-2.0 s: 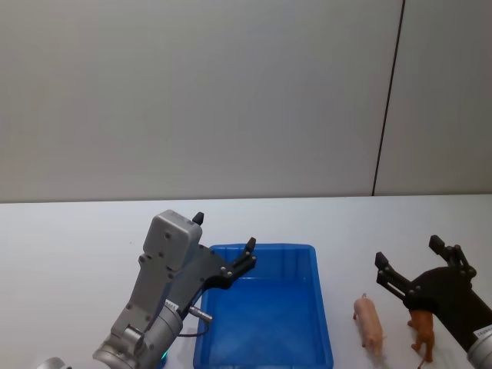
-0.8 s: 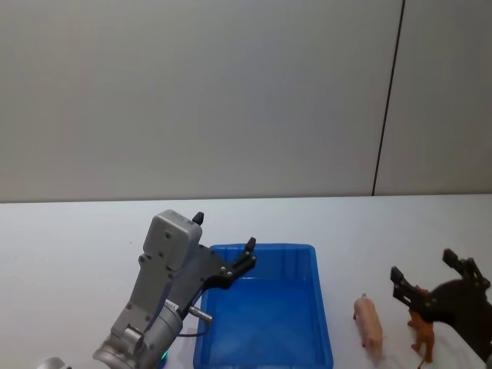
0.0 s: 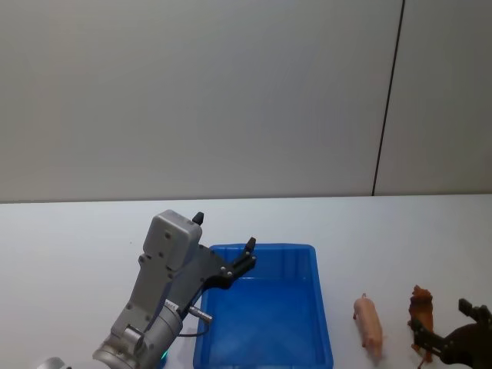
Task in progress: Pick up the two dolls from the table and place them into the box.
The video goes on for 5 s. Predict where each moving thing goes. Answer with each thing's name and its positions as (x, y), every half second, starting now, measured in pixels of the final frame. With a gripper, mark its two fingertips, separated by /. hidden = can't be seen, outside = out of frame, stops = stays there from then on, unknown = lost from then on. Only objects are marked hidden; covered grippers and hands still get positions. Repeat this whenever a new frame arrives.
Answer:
brown toy lion: (421, 322) (421, 322) (420, 313) (403, 280) (377, 238) (324, 258) (277, 309) (259, 328) stops
right gripper: (414, 322)/(462, 302) (407, 327)/(444, 314) (411, 322)/(434, 313) (398, 291)/(418, 282) (373, 252)/(393, 239) (323, 251)/(343, 237) (289, 266)/(317, 247) (295, 271)/(337, 243) (337, 282)/(381, 259) (352, 317)/(396, 296) (358, 326)/(393, 311)

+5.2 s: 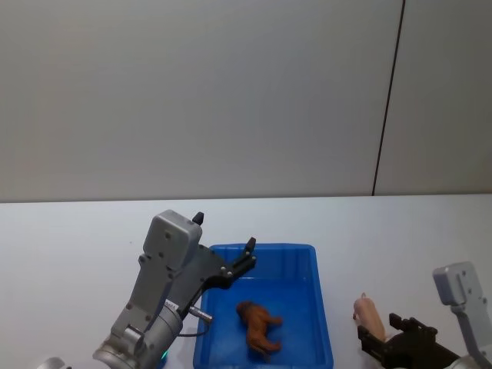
brown toy lion: (259, 328) (259, 328) (259, 328) (258, 330) (255, 333) (253, 337) stops
pink toy pig: (371, 323) (367, 301) (364, 279) (345, 277) (314, 290) (284, 303) stops
left gripper: (201, 214)/(253, 240) (201, 214)/(253, 240) (201, 214)/(253, 240) (201, 214)/(253, 240) (201, 214)/(253, 240) (201, 214)/(253, 240) (201, 214)/(253, 240) (173, 239)/(227, 261) (139, 271)/(194, 288) (130, 303)/(185, 318) (121, 335)/(176, 347)
right gripper: (361, 329)/(392, 317) (359, 308)/(386, 297) (358, 287)/(380, 276) (338, 277)/(363, 262) (306, 275)/(339, 253) (274, 272)/(314, 243) (314, 279)/(354, 249) (329, 282)/(369, 252) (337, 284)/(378, 254) stops

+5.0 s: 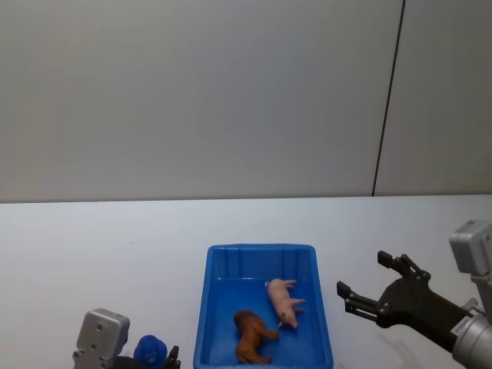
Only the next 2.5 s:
round blue toy: (151, 353) (150, 344) (148, 335) (177, 298) (231, 328) (224, 344)
left gripper: (121, 335)/(176, 347) (131, 327)/(171, 337) (142, 318)/(166, 327) (172, 271)/(193, 281) (227, 243)/(257, 261) (250, 229)/(296, 258)

